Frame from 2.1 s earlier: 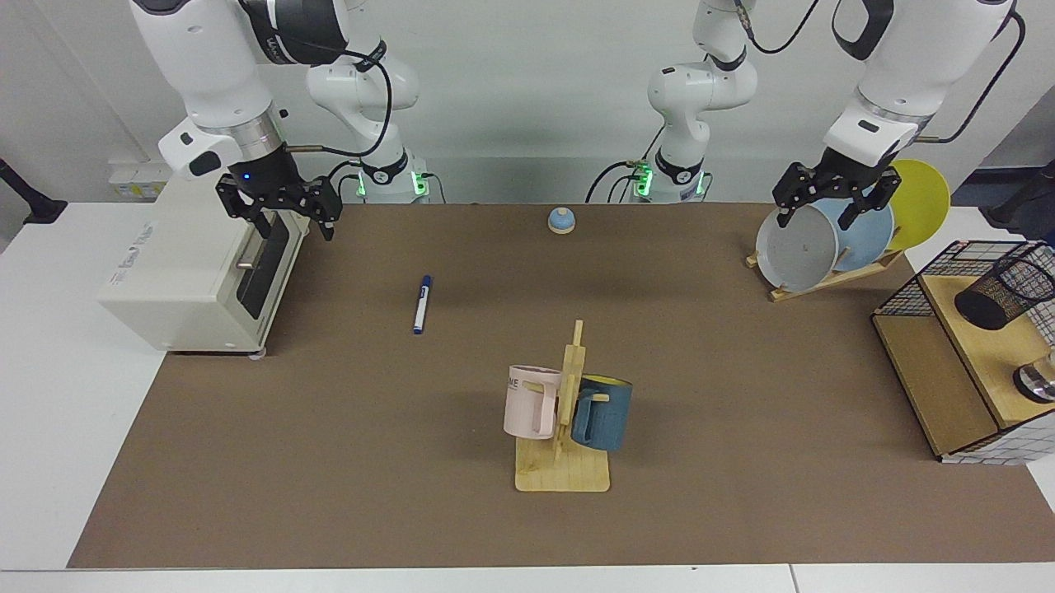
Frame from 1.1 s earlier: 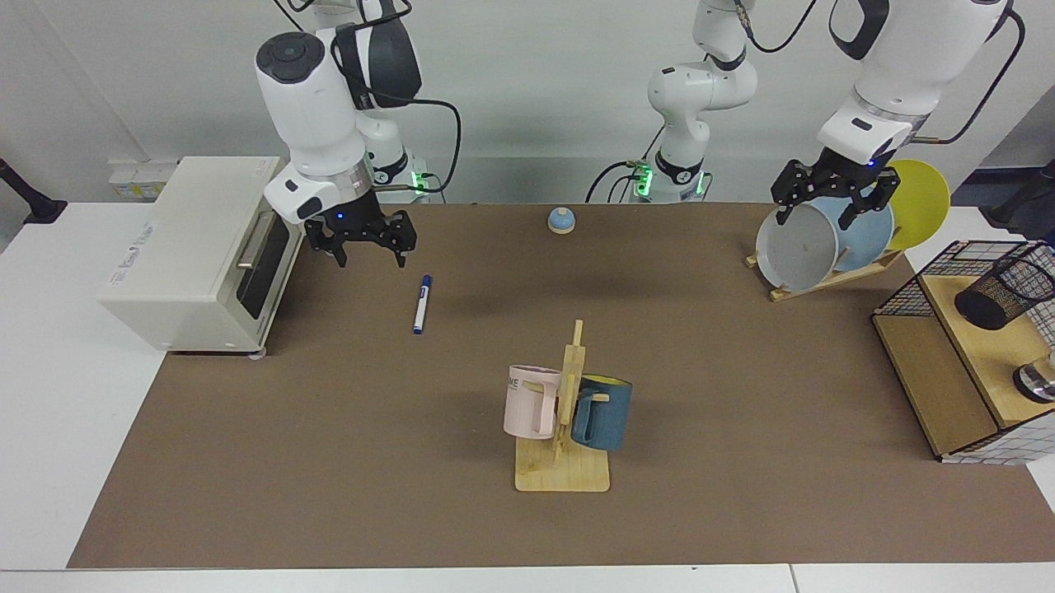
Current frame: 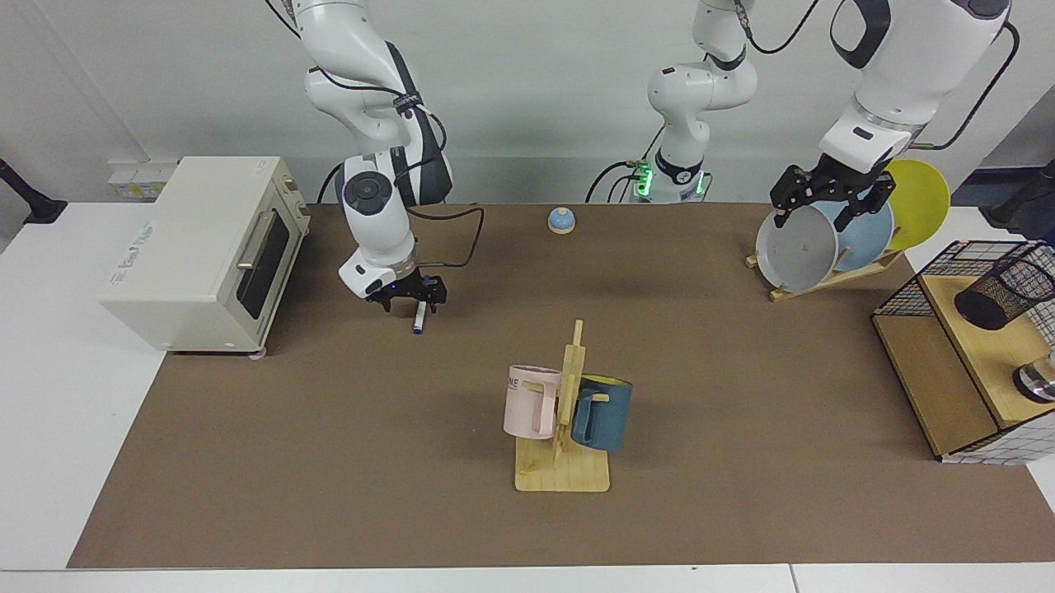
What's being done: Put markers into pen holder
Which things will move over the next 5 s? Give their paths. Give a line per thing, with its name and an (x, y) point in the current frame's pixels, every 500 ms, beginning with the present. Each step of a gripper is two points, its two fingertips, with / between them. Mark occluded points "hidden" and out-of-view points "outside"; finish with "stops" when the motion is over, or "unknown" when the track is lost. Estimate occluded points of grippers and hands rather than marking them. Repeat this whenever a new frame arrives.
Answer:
white marker with blue cap: (422, 305) (422, 305) (421, 306) (432, 293) (440, 289) (530, 255) (562, 241) (570, 236) (579, 233) (581, 236) (586, 242)
robot's left gripper: (782, 225)/(838, 228) (781, 225)/(837, 228) (782, 226)/(838, 229) (757, 220)/(815, 235) (718, 209)/(766, 241) (660, 209)/(699, 243) (604, 210)/(639, 244) (582, 214)/(612, 244) (580, 224)/(596, 239) (582, 228)/(588, 234) (585, 231)/(591, 237)
robot's right gripper: (393, 315)/(435, 315) (408, 322)/(427, 322) (415, 325)/(422, 325) (424, 309)/(432, 310) (470, 286)/(477, 290) (511, 269)/(516, 274) (541, 255)/(546, 260) (549, 253)/(554, 258) (558, 249)/(563, 253) (559, 251)/(564, 256) (547, 235)/(574, 259)

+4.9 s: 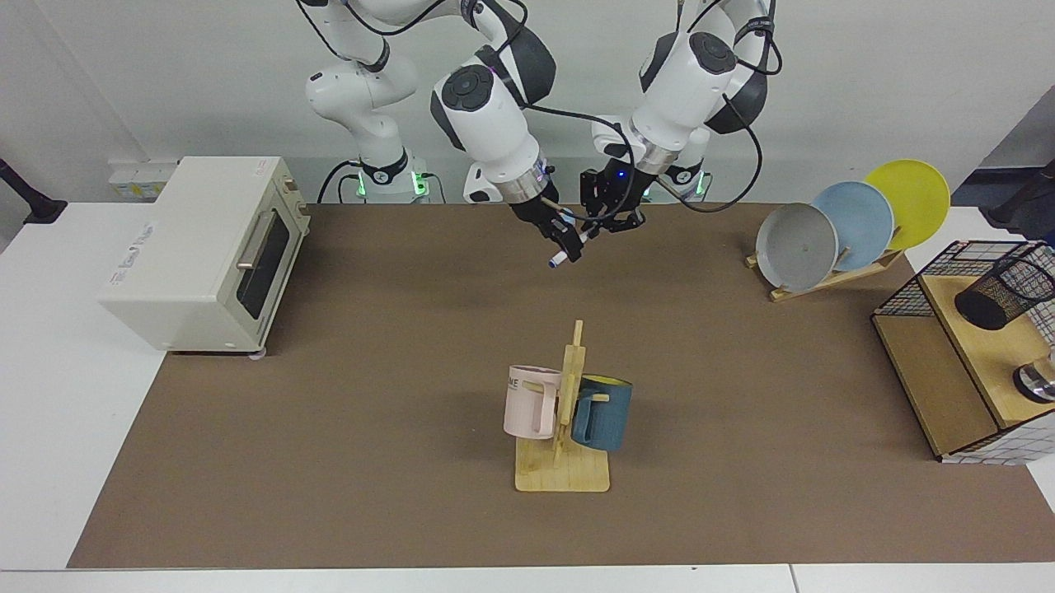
white marker with blue cap: (582, 241) (611, 248) (663, 261) (739, 264) (828, 261) (926, 239) (1001, 229) (1034, 235) (1030, 245) (1014, 260) (1013, 274)
robot's left gripper: (584, 231)/(590, 237) (614, 240)/(620, 246) (666, 251)/(673, 256) (740, 250)/(747, 255) (835, 247)/(843, 252) (941, 221)/(947, 228) (1032, 210)/(1038, 218) outside outside (1042, 237)/(1044, 245) (1038, 236)/(1042, 251)
robot's right gripper: (551, 237)/(575, 258) (490, 245)/(528, 264) (392, 251)/(441, 255) (329, 246)/(383, 249) (314, 245)/(368, 249) (325, 255)/(377, 258) (328, 260)/(380, 263) stops

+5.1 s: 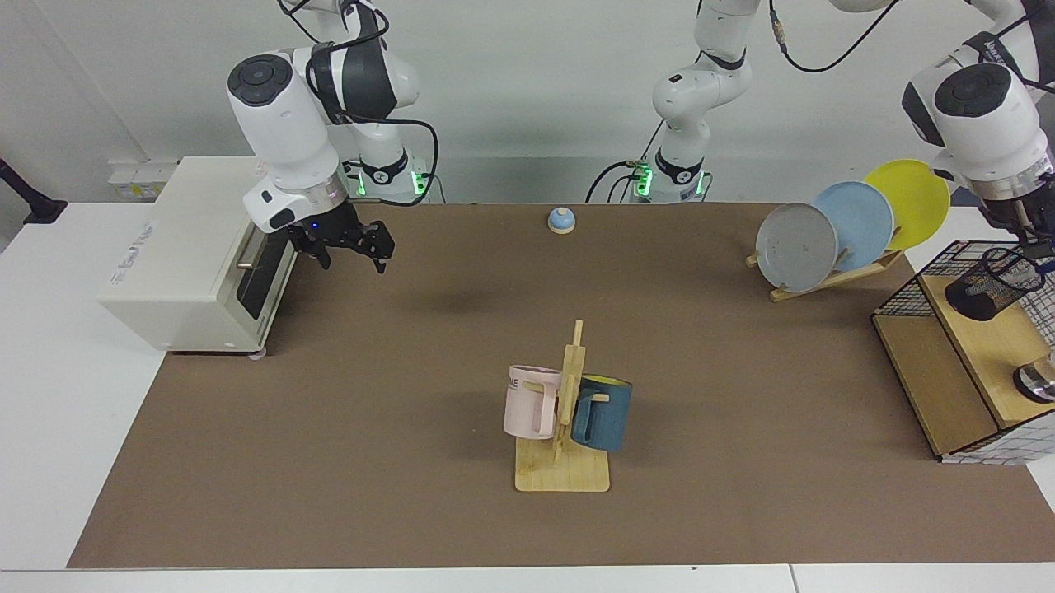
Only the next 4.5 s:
robot's left gripper: (1041, 228)/(1049, 254) (1027, 205)/outside (918, 234)/(983, 257) (844, 261)/(905, 263) (822, 267)/(876, 263) (812, 265)/(863, 262) (798, 256)/(850, 253) (783, 249)/(836, 248) stops
robot's right gripper: (330, 266)/(381, 270) (330, 267)/(381, 270) (312, 270)/(364, 269) (308, 256)/(361, 255) (304, 248)/(358, 247) stops

